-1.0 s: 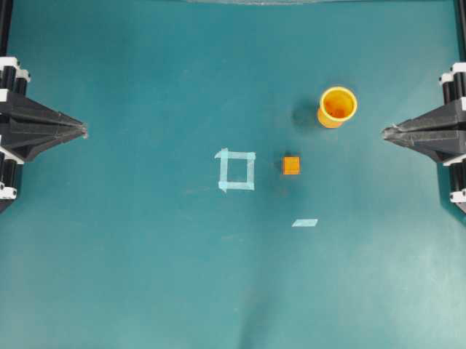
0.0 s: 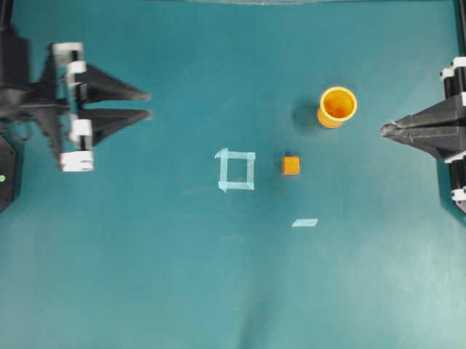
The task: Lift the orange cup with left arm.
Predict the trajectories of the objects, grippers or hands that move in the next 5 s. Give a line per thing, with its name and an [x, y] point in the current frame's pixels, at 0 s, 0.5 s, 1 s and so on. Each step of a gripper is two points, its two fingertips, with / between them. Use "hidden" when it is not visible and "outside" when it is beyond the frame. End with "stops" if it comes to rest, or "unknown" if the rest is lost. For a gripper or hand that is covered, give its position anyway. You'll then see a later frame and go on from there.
orange cup: [337, 108] [337, 108] [337, 108] [337, 108] [337, 108] [340, 108] [348, 110] [350, 110] [350, 110] [351, 108] [355, 101]
left gripper: [151, 96]/[151, 115] [234, 81]/[241, 117] [276, 84]/[285, 126] [297, 93]/[307, 131] [305, 98]/[315, 134] [322, 102]/[332, 138] [335, 101]/[346, 136] [341, 99]/[352, 134] [348, 97]/[360, 131] [351, 97]/[360, 128] [355, 91]/[364, 122]

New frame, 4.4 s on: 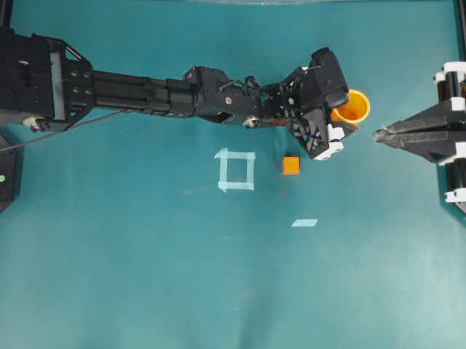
orange cup: [350, 109] [354, 103] [358, 96] [363, 89] [364, 87] [366, 84] [368, 81] [369, 78] stops
left gripper: [349, 99]/[359, 129] [354, 92]/[363, 124] [358, 85]/[367, 119] [363, 79]/[371, 113] [364, 75]/[373, 111] [366, 72]/[374, 109] [368, 69]/[375, 106] [370, 66]/[377, 104] stops

